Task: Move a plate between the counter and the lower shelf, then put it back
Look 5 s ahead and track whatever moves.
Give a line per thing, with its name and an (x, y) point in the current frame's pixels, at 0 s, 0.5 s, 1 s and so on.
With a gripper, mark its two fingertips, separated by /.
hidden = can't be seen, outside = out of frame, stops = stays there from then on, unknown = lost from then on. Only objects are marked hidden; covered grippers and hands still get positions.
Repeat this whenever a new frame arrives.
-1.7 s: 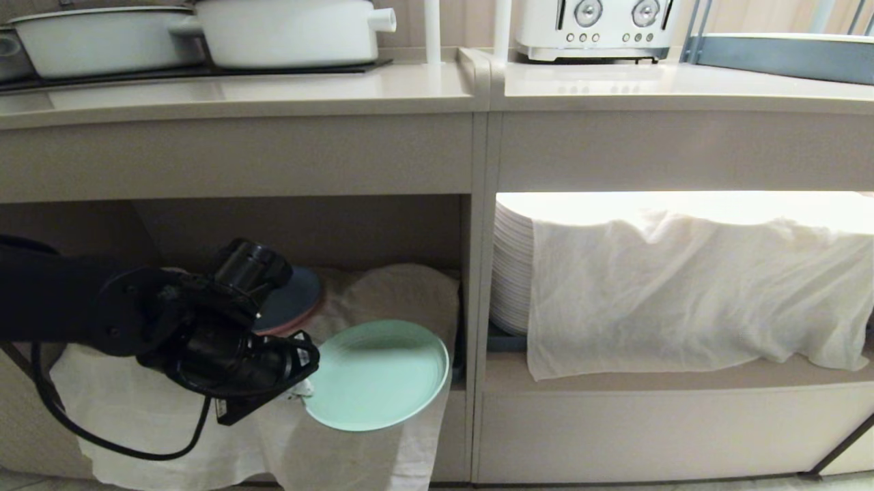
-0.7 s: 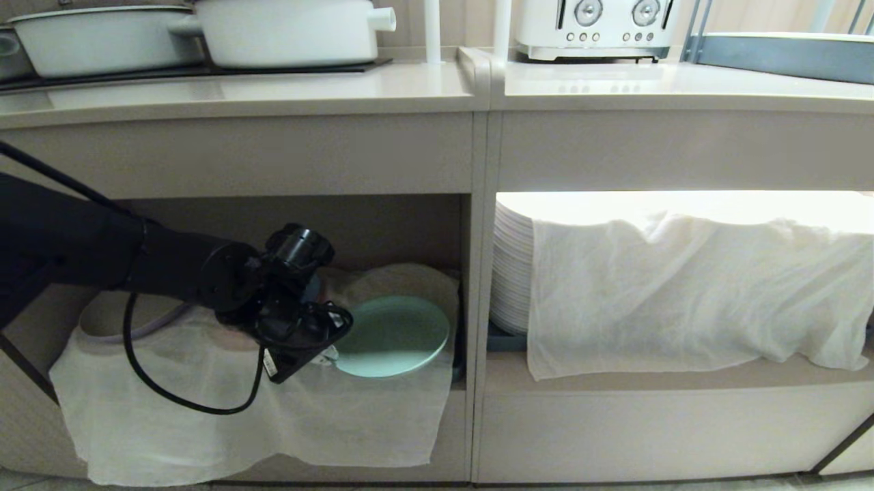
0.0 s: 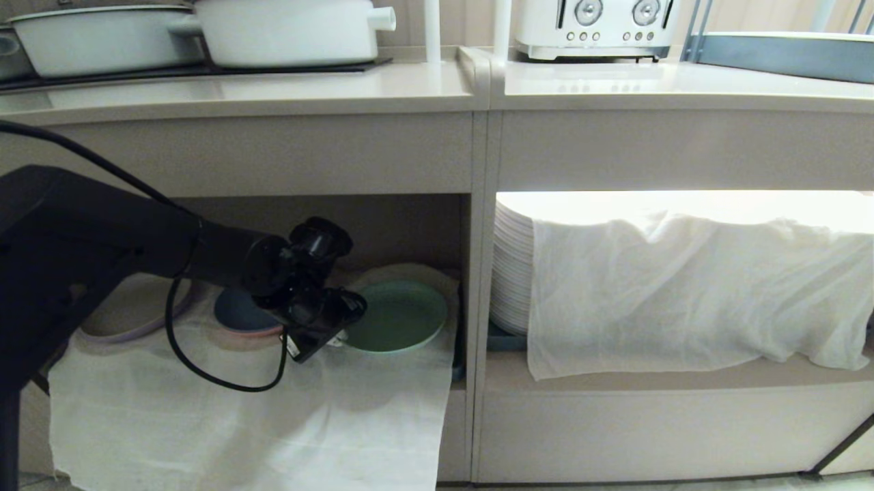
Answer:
robot's left gripper: (340, 341)/(342, 340) (348, 333)/(349, 332) (352, 330)/(353, 329) (353, 332)/(354, 331) (354, 331)/(355, 330) (355, 329)/(356, 328) (356, 329)/(357, 328) (357, 328)/(358, 327) (345, 338)/(368, 317) (337, 342)/(373, 310) (331, 346)/(373, 310)

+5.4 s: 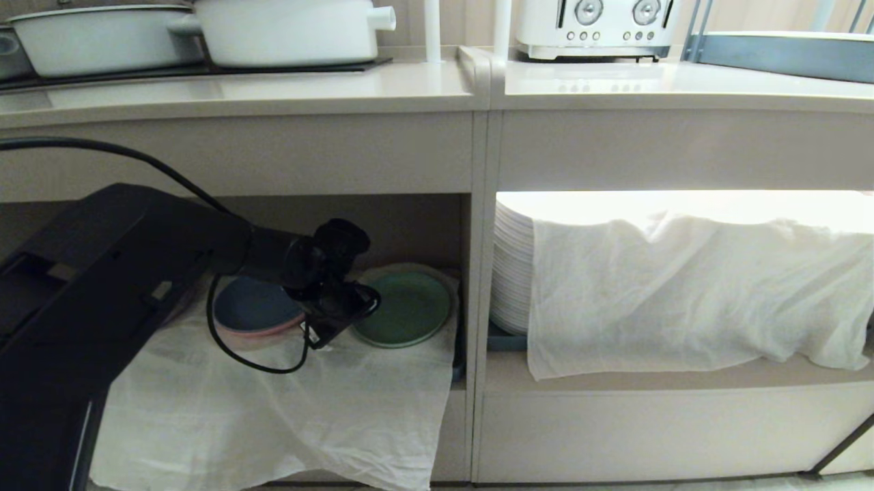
robot's left gripper: (328, 348)/(371, 311) (322, 356)/(368, 317) (307, 368)/(358, 327) (293, 374)/(346, 331) (282, 385)/(321, 353) (269, 395)/(271, 394) (208, 428)/(210, 427) (93, 455)/(96, 453) (7, 488)/(11, 486) outside outside

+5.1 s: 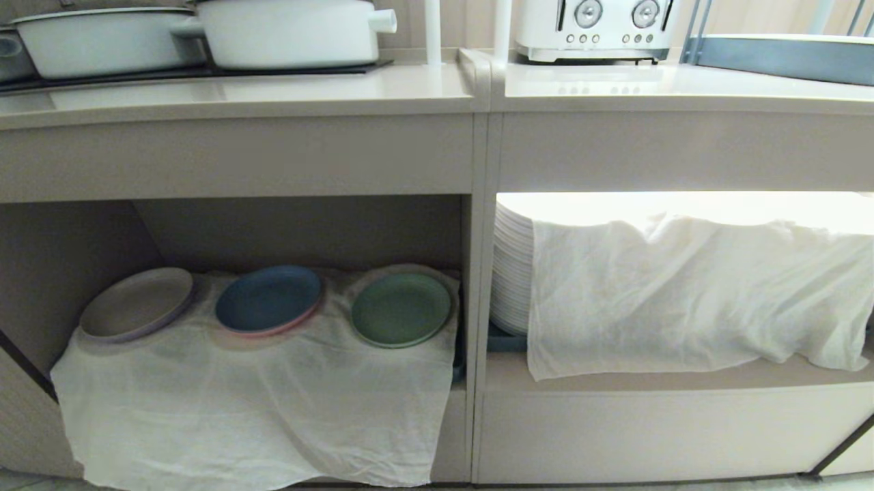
robot's left gripper: outside outside outside outside outside outside outside outside outside outside (120, 464)/(122, 465)

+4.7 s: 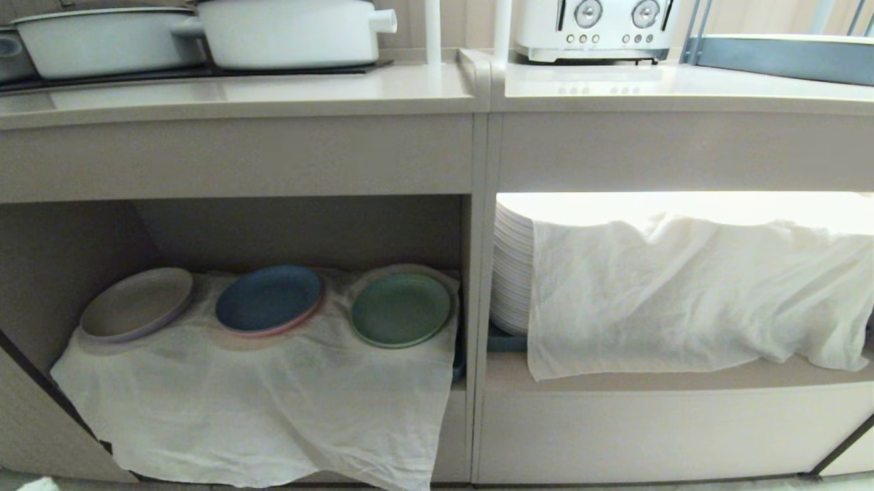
robot's left gripper: (53, 488)/(56, 490) (149, 443)/(151, 444) (227, 377)/(228, 376) (274, 366)/(275, 365) (304, 364)/(305, 363) (314, 357)/(315, 356) (339, 347)/(340, 346) (335, 350)/(364, 331) (333, 348)/(374, 322) (340, 343)/(384, 316) (342, 344)/(386, 317)

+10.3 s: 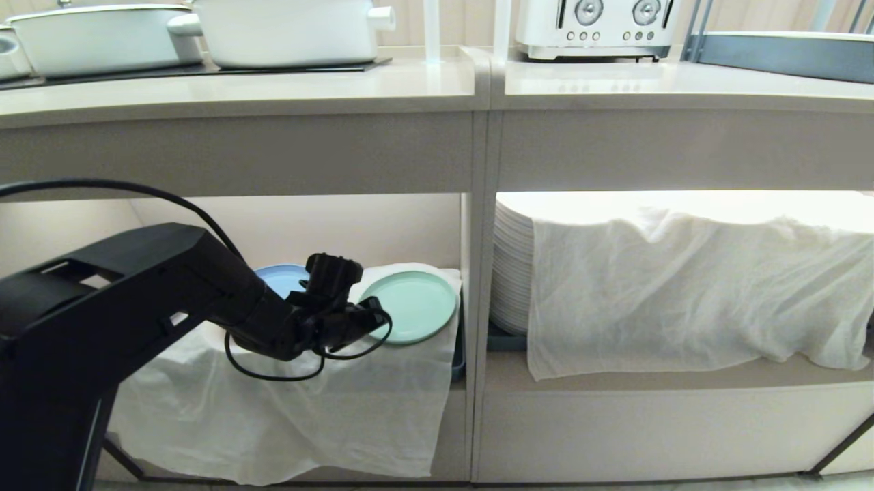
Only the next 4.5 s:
mint green plate: (407, 307) (409, 301) (410, 297) (398, 302) (383, 311) (365, 335) (352, 375) (339, 420) (345, 451) (350, 476)
robot's left gripper: (364, 330)/(388, 316) (374, 319)/(375, 318) (369, 323)/(370, 322) (355, 333)/(356, 331) (340, 344)/(341, 342) (316, 372)/(317, 370) (285, 429)/(287, 427) (259, 482)/(262, 480) (268, 490)/(270, 489) outside

